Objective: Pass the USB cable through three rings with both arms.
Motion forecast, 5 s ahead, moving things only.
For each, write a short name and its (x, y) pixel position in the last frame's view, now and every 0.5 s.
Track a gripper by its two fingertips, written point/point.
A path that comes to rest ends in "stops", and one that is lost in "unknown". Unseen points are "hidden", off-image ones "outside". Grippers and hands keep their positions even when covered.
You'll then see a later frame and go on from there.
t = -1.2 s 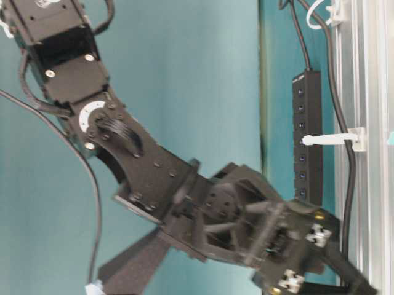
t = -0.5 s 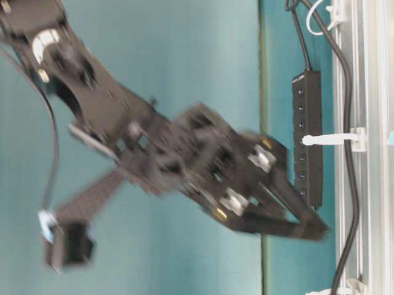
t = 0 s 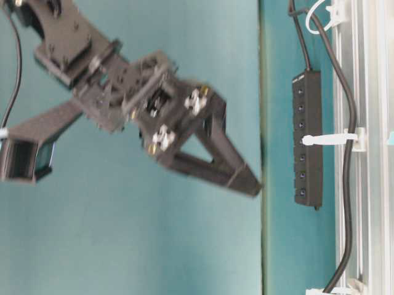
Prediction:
black gripper: (261, 186)/(255, 195) (245, 120)/(239, 130) (224, 102)/(215, 116) (203, 84)/(190, 102) (157, 57)/(153, 77) (141, 16)/(140, 45) (142, 13)/(142, 44) (142, 13)/(144, 43) (142, 10)/(144, 40) (140, 5)/(143, 37) (130, 11)/(132, 32)

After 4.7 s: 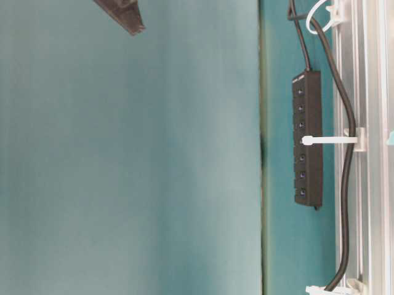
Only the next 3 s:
black gripper: (135, 2)/(139, 32) (126, 17)/(127, 32) (129, 25)/(126, 32) (134, 25)/(128, 30) (135, 25)/(129, 30) (137, 25)/(130, 30) (140, 24)/(134, 29)

